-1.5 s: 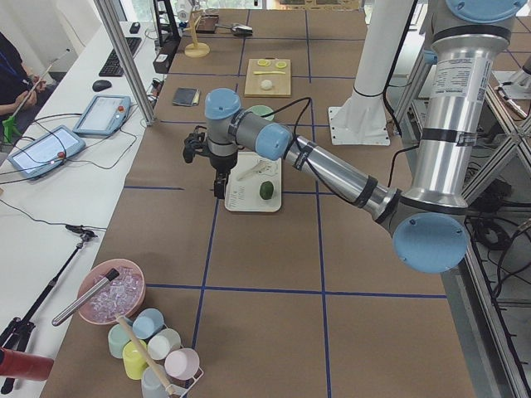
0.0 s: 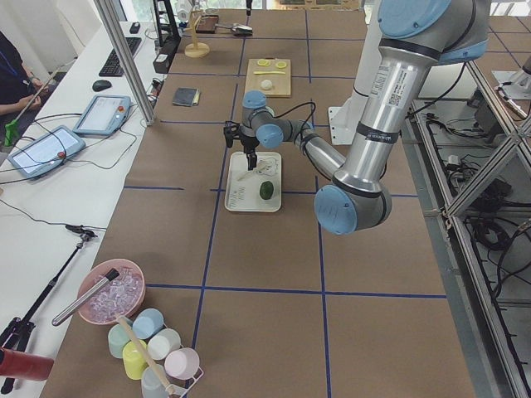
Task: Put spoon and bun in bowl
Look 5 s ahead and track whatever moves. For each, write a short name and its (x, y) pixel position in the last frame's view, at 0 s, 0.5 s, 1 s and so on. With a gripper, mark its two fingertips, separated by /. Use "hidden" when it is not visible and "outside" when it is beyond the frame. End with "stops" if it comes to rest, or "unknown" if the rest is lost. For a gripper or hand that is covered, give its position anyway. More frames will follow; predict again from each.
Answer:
white spoon: (253, 170) (253, 170) (253, 170) (253, 169) (252, 168) (251, 148) (248, 130) (245, 115) (245, 112) stops
left gripper: (251, 170)/(252, 167) (254, 175)/(255, 171) (254, 176)/(256, 172) (252, 174)/(254, 171) (251, 172)/(252, 169) (248, 152)/(250, 150) (246, 134)/(247, 132) (243, 119)/(244, 117) (243, 117)/(244, 114) stops
right gripper: (249, 16)/(249, 13) (248, 19)/(248, 16) (248, 20)/(248, 17) (248, 20)/(248, 17) (248, 20)/(248, 17) (250, 27)/(250, 24) (254, 42)/(254, 38) (262, 64)/(262, 60) (266, 76)/(266, 71) (268, 85)/(268, 80) (266, 87)/(266, 82)

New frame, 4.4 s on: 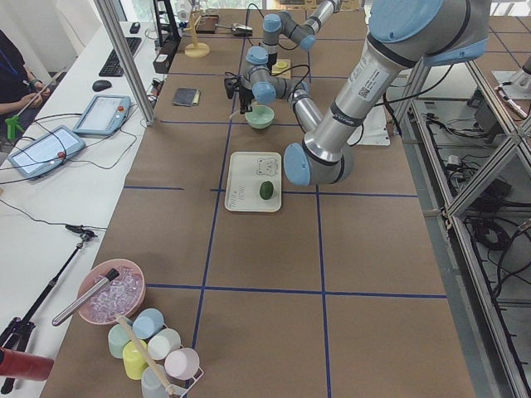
white spoon: (246, 110) (248, 112) (250, 114) (252, 117) (253, 119) (253, 119) (253, 119) (253, 119) (253, 119) hidden hidden
left gripper: (243, 114)/(244, 112) (246, 115)/(247, 113) (247, 116)/(248, 113) (248, 117)/(250, 114) (246, 119)/(248, 116) (234, 127)/(235, 124) (225, 134)/(226, 130) (213, 141)/(214, 138) (199, 151)/(201, 146) (191, 161)/(192, 156) (184, 173)/(185, 168)
right gripper: (268, 85)/(268, 80) (267, 87)/(267, 82) (266, 83)/(266, 78) (265, 77)/(265, 72) (263, 75)/(263, 70) (260, 82)/(260, 77) (258, 98)/(258, 93) (258, 110)/(258, 105) (257, 113)/(257, 107) (252, 97)/(253, 92) (248, 83)/(249, 79)

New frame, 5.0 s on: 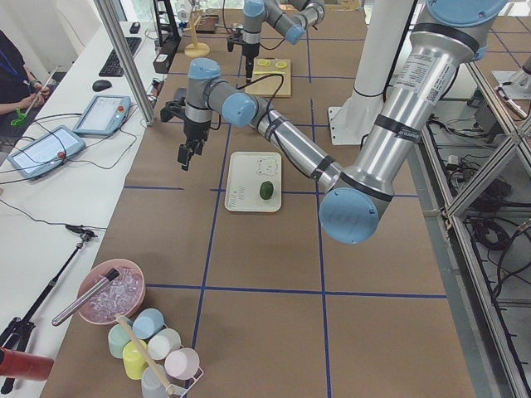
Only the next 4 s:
left gripper: (183, 170)/(185, 165) (187, 202)/(189, 197) (191, 235)/(194, 229) (195, 266)/(198, 260) (203, 280)/(206, 274) (212, 294)/(215, 288) stops

